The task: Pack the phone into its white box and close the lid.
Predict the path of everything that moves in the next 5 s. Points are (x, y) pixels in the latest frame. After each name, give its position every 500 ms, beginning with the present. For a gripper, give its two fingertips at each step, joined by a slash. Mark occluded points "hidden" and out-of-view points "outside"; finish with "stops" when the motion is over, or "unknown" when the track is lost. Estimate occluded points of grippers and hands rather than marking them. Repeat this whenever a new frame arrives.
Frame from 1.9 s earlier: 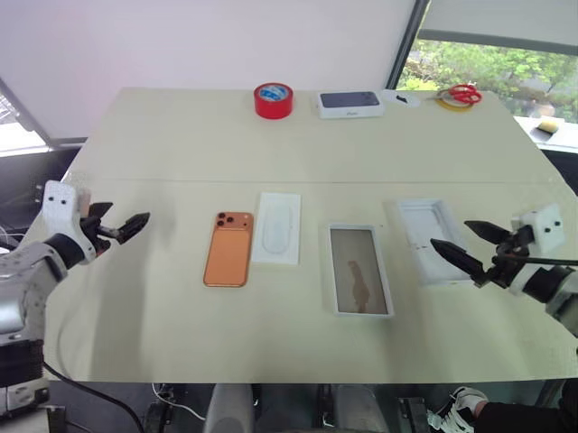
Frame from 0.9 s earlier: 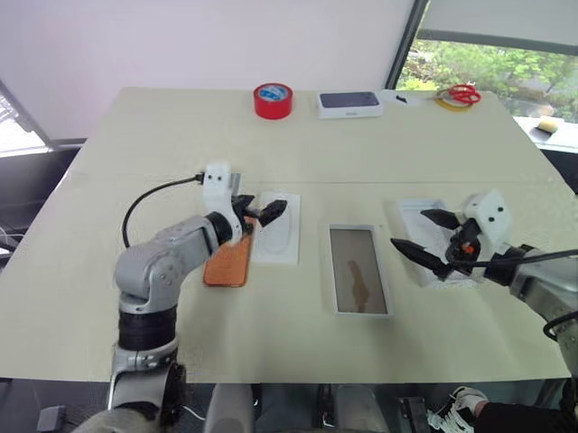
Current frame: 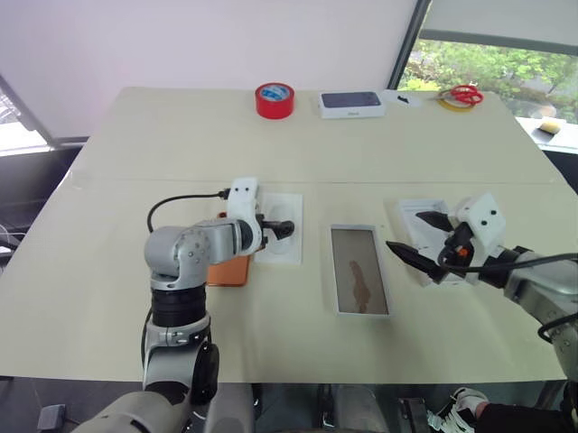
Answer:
white paper insert: (279, 228) (286, 229) (287, 224) (274, 203) (275, 192) (295, 204) (313, 231) (315, 240) (315, 239) (314, 236) (315, 233)
white box base with brown interior: (359, 271) (359, 271) (359, 271) (350, 265) (330, 251) (315, 239) stops
left gripper: (294, 225)/(283, 231) (285, 233)/(277, 230) (275, 223)/(271, 224) (260, 200)/(257, 205) (259, 189)/(256, 194) (280, 200)/(276, 206) (300, 220)/(295, 230) (297, 215)/(287, 218) (260, 234)/(240, 217) (251, 257)/(235, 234) (251, 253)/(234, 232)
right gripper: (386, 242)/(415, 214) (373, 279)/(393, 242) (365, 321)/(375, 276) (351, 316)/(356, 295) (331, 291)/(336, 272) (344, 262)/(351, 234) (359, 249)/(369, 224) (348, 242)/(353, 224) (319, 230)/(314, 218) (305, 227)/(303, 220) (305, 226)/(303, 221)

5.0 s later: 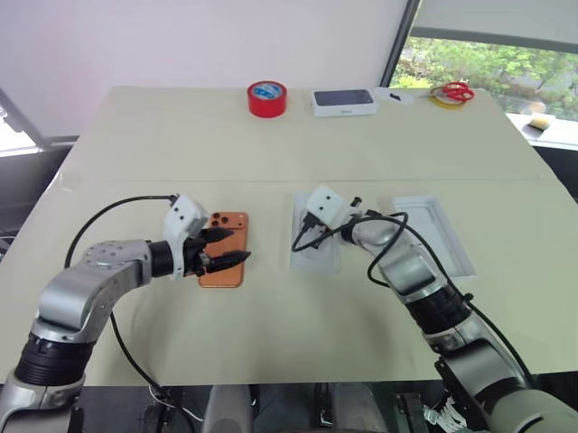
orange phone: (223, 250) (223, 250) (227, 249) (234, 247) (241, 244) (240, 245) (242, 239) (291, 222) (315, 224) (322, 230) (321, 233)
left gripper: (251, 253)/(234, 232) (215, 246)/(208, 247) (225, 244)/(217, 250) (241, 239)/(231, 248) (256, 235)/(244, 245) (249, 235)/(242, 242) (243, 232)/(238, 238) (289, 216)/(284, 221) (314, 218)/(308, 223) (330, 211)/(312, 226) (295, 206)/(290, 211)
right gripper: (305, 226)/(303, 221) (267, 247)/(266, 243) (256, 249)/(255, 244) (257, 248)/(256, 243) (257, 247)/(256, 243) (257, 247)/(256, 243) (267, 236)/(266, 231) (336, 244)/(337, 240) (366, 246)/(368, 244) (373, 242)/(374, 239) (374, 230)/(376, 227)

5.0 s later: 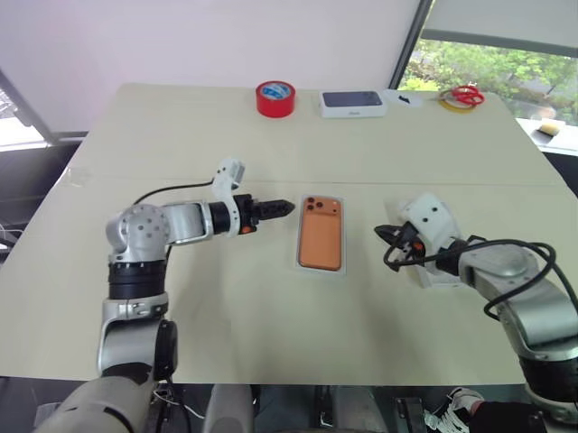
orange phone: (321, 233) (321, 233) (358, 249) (394, 275) (394, 275) (394, 275) (392, 274) stops
white box base with brown interior: (321, 236) (321, 236) (359, 252) (395, 278) (395, 278) (395, 278) (392, 277) stops
white box lid with orange phone picture: (435, 242) (435, 242) (446, 245) (446, 245) (446, 245) (449, 245) (441, 205) (354, 219) (345, 238) (360, 253) (368, 262)
left gripper: (295, 206)/(290, 211) (294, 234)/(290, 237) (333, 253)/(329, 257) (363, 276)/(359, 278) (341, 251)/(337, 254) (338, 261)/(333, 263) (325, 251)/(322, 254) (302, 236)/(299, 238) (321, 238)/(317, 241) (351, 246)/(347, 248) (344, 237)/(340, 240)
right gripper: (374, 230)/(376, 227) (348, 242)/(349, 238) (378, 255)/(379, 252) (416, 276)/(418, 272) (422, 255)/(432, 252) (418, 249)/(424, 246) (412, 206)/(416, 204) (335, 217)/(339, 219) (355, 228)/(358, 229) (403, 235)/(405, 233) (418, 253)/(420, 249)

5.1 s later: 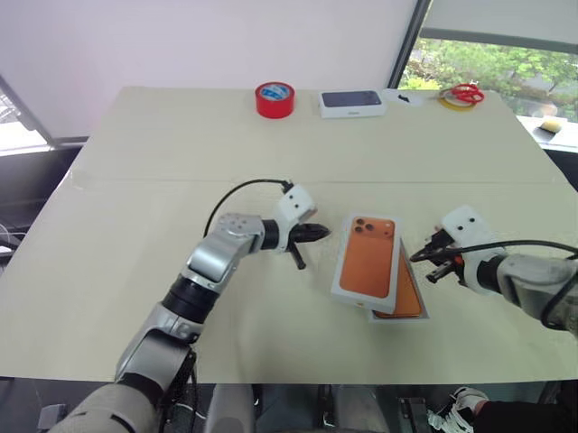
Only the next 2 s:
white box lid with orange phone picture: (368, 262) (377, 262) (395, 271) stops
left gripper: (331, 231)/(327, 234) (345, 262)/(341, 263) (363, 272)/(359, 273) (365, 280)/(361, 281) (377, 247)/(374, 251)
right gripper: (411, 259)/(413, 255) (400, 261)/(402, 257) (418, 272)/(419, 269) (421, 281)/(422, 277) (419, 282)/(421, 280)

